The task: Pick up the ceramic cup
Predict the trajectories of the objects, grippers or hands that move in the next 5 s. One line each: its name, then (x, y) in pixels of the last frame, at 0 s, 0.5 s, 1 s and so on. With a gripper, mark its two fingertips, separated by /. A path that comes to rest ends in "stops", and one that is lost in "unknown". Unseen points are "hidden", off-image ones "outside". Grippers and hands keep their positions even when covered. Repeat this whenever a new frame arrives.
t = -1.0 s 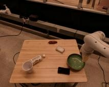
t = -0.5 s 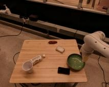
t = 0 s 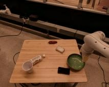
robot's right gripper: (84, 62)/(81, 52) (84, 62)/(81, 52) (84, 62)/(81, 52) (82, 61)/(79, 51) (75, 60)/(69, 50) (74, 60)/(67, 50) (69, 58)/(61, 51) (61, 56)/(51, 54) (59, 56)/(49, 54) (54, 57)/(44, 58) (49, 59)/(40, 62)

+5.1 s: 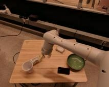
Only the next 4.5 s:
robot's right gripper: (49, 59)/(40, 62) (46, 57)/(37, 60) (40, 57)/(32, 60) (36, 57)/(27, 60) (34, 60)/(25, 63) (36, 61)/(27, 64) (38, 62)/(28, 66) (37, 64)/(28, 67) (37, 67)/(29, 69) (33, 68)/(32, 69)

